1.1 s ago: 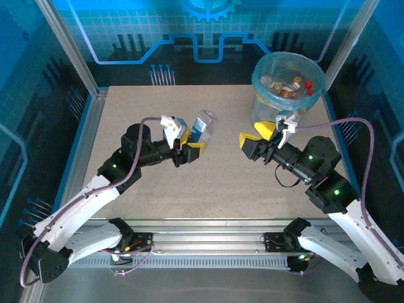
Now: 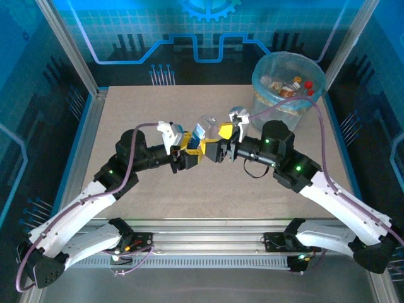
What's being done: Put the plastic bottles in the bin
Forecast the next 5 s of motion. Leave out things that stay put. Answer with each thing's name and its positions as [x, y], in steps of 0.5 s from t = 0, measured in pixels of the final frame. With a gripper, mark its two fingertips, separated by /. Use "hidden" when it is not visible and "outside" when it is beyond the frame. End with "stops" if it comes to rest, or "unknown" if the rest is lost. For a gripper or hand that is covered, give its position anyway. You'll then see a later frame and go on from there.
clear plastic bottle with blue label: [202, 134] [210, 129] [242, 98] [282, 57] hidden hidden hidden hidden hidden hidden hidden
robot's left gripper: [198, 139]/[204, 151] [200, 139]/[207, 152] [193, 128]/[208, 150] [189, 126]/[205, 148] [187, 128]/[204, 149] [186, 128]/[203, 147] [185, 127]/[203, 146] [184, 127]/[203, 146] [181, 125]/[201, 143] [178, 124]/[199, 141] [165, 121]/[188, 133]
robot's right gripper: [202, 141]/[215, 129] [200, 134]/[209, 129] [234, 92]/[246, 88] [280, 59]/[296, 58] [273, 68]/[293, 66] [278, 68]/[299, 66] [279, 61]/[299, 60] [274, 72]/[292, 73] [283, 46]/[293, 47] [276, 62]/[285, 63] [271, 54]/[289, 55]

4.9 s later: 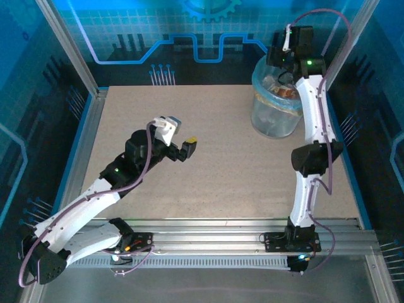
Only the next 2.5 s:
robot's left gripper: [171, 123]/[193, 137] [118, 146]/[143, 141] [114, 159]/[137, 153] [132, 142]/[153, 143] stops
robot's right gripper: [272, 55]/[288, 57] [278, 115]/[301, 117] [269, 165]/[290, 164] [259, 158]/[280, 152] [255, 150]/[275, 143] [261, 140]/[283, 137]

